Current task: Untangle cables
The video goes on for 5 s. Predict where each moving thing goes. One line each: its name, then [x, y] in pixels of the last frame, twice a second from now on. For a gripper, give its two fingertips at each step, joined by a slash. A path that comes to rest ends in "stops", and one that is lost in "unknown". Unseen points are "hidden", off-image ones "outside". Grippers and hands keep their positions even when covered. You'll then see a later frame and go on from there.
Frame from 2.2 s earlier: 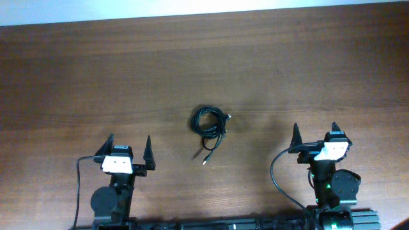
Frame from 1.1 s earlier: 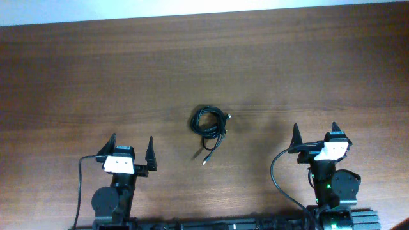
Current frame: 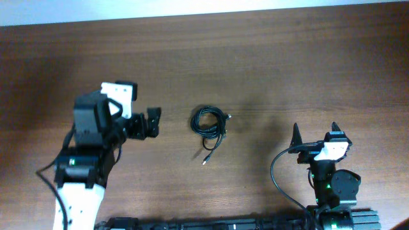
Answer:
short black cable: [210, 127] [210, 127] [206, 127] [206, 129] [208, 130] [208, 130] [207, 132] [204, 133] [203, 131] [203, 130] [197, 112]
medium black cable: [209, 125] [209, 125] [205, 125] [205, 128] [207, 130] [207, 130] [205, 132] [203, 132] [203, 129] [205, 128] [198, 110]
long black cable: [210, 128] [210, 128] [206, 127] [208, 130] [210, 132] [210, 132] [209, 134] [208, 136] [206, 138] [204, 139] [197, 121]
robot's left gripper: [125, 108]/[158, 111] [173, 126]/[193, 119] [187, 131]/[201, 125] [195, 145]/[198, 136] [180, 131]/[201, 128] [174, 126]/[190, 123] [171, 143]/[196, 138] [181, 133]/[185, 133] [200, 116]/[203, 120] [186, 151]/[200, 145] [181, 107]/[181, 107]

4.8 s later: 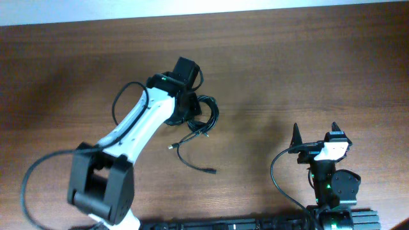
short black cable: [200, 118] [192, 105] [202, 106] [218, 109] [235, 108] [234, 110] [227, 111] [225, 111] [227, 115] [237, 126] [241, 131]
medium black cable: [202, 115] [193, 102] [202, 104] [219, 107] [235, 107] [235, 109] [229, 110] [226, 109] [229, 113] [237, 126] [241, 131]
long black cable: [199, 127] [194, 112] [203, 113] [217, 113] [234, 111] [235, 113] [229, 117] [227, 120] [228, 126] [233, 136] [236, 141]
robot's left gripper: [188, 118]/[188, 117] [174, 103]/[174, 102] [182, 107]/[182, 106] [185, 104]/[186, 104] [208, 111]/[209, 111] [203, 94]/[203, 94] [213, 105]/[214, 105] [179, 105]/[209, 102] [138, 103]/[167, 91] [138, 105]/[167, 94] [140, 108]/[168, 96]
robot's right gripper: [296, 124]/[330, 123] [277, 131]/[290, 130] [222, 117]/[230, 117] [212, 116]/[212, 116] [222, 107]/[222, 107] [236, 95]/[250, 101] [241, 110]/[241, 110] [247, 101]/[247, 101] [203, 113]/[203, 113] [222, 120]/[243, 133] [242, 132]/[266, 146]

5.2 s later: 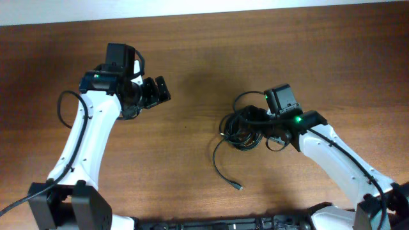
short black cable: [241, 132] [225, 123] [202, 114] [194, 114] [174, 97] [178, 98] [193, 105] [201, 104] [192, 118] [181, 114] [174, 110]
medium black cable: [242, 132] [225, 123] [202, 114] [195, 114] [175, 98] [179, 100] [195, 107] [202, 105] [197, 118] [187, 114] [179, 111]
long black cable: [236, 142] [223, 133] [204, 122] [196, 119] [175, 96] [179, 95] [195, 105] [204, 110] [195, 117] [183, 115] [175, 113]
robot's left gripper: [142, 108]/[170, 95] [160, 108]/[188, 102] [182, 91]/[203, 95] [173, 97]/[193, 101] [147, 93]/[147, 93] [178, 100]/[178, 100] [189, 100]/[189, 100] [187, 93]/[187, 93] [126, 103]/[126, 103] [138, 95]/[138, 95] [161, 101]/[161, 101]
robot's right gripper: [242, 120]/[268, 130] [224, 113]/[225, 113] [210, 109]/[210, 109] [205, 109]/[205, 109] [208, 117]/[208, 117] [205, 114]/[217, 105] [199, 125]/[206, 118] [216, 115]/[216, 115] [226, 129]/[226, 129] [201, 136]/[217, 126] [182, 119]/[189, 111]

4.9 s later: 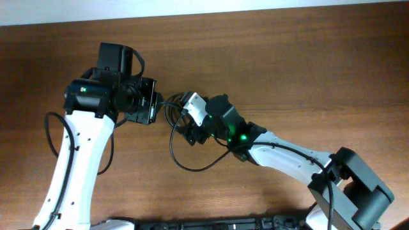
short black cable: [174, 111] [186, 107] [203, 103] [208, 102] [198, 106] [196, 106] [197, 105] [192, 100] [191, 95] [198, 93] [120, 64]
medium black cable: [179, 112] [191, 106] [208, 98] [235, 92] [216, 104] [206, 109] [206, 109] [206, 109] [206, 109] [206, 111] [263, 119]
long black cable: [175, 114] [181, 104] [190, 93] [225, 82] [222, 85] [216, 86] [216, 86] [216, 86] [216, 86] [218, 86] [253, 92]
robot's left gripper: [162, 101]/[162, 101] [132, 108]/[141, 86] [190, 135]/[210, 114] [188, 137]/[189, 137] [150, 105]/[178, 92] [196, 92]/[217, 87] [186, 103]/[211, 111] [205, 126]/[211, 138] [197, 127]/[201, 136] [214, 89]/[214, 89] [125, 47]/[125, 47]
robot's right gripper: [174, 127]/[189, 106] [200, 96]/[200, 96] [213, 89]/[213, 89] [294, 82]/[294, 83] [252, 110]/[277, 115] [256, 123]/[283, 129] [256, 124]/[283, 130] [256, 122]/[283, 128] [256, 122]/[283, 128] [239, 111]/[261, 118] [285, 124]/[285, 124]

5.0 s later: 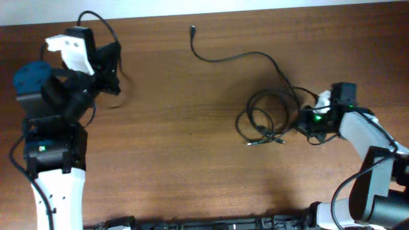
short black cable: [110, 61] [162, 99] [185, 105] [308, 52] [402, 134] [398, 137] stops
medium black cable: [270, 119] [224, 125] stops
long black cable: [257, 93] [228, 97] stops
robot's left gripper: [119, 46]/[119, 46] [169, 63]/[169, 63] [186, 67]/[186, 67] [154, 114]/[174, 89] stops
robot's right gripper: [291, 125]/[291, 125] [233, 133]/[248, 133] [195, 101]/[205, 88] [337, 17]/[337, 17] outside [312, 34]/[335, 34] [245, 134]/[260, 123] [263, 145]/[287, 156] [247, 123]/[271, 131] [271, 112]/[292, 124] [246, 118]/[266, 125]

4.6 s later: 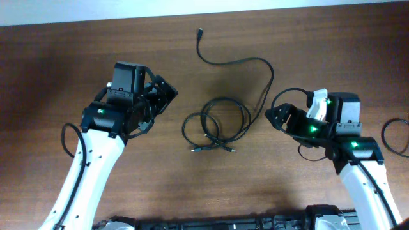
medium black cable: [225, 125] [225, 125] [225, 125] [219, 126] [213, 115] [220, 83] [266, 64] [277, 61] [299, 56] [327, 50] [344, 46]
long black cable: [228, 97] [228, 97] [228, 97] [225, 99] [221, 100] [220, 99] [222, 99] [223, 91] [208, 90] [188, 90] [176, 91]
robot's left gripper: [154, 115]/[174, 89] [145, 115]/[166, 89] [139, 114]/[167, 97] [139, 115]/[167, 98] [139, 115]/[167, 98] [182, 124]/[211, 114] [180, 132]/[207, 127] [246, 112]/[266, 131] [158, 70]/[158, 70] [171, 87]/[171, 87] [184, 91]/[184, 91]
robot's right gripper: [266, 113]/[285, 126] [244, 118]/[265, 125] [240, 116]/[259, 122] [243, 115]/[248, 116] [224, 101]/[224, 101] [228, 82]/[228, 82] [302, 41]/[302, 41] [301, 43]/[301, 43] [318, 66]/[318, 66] outside outside

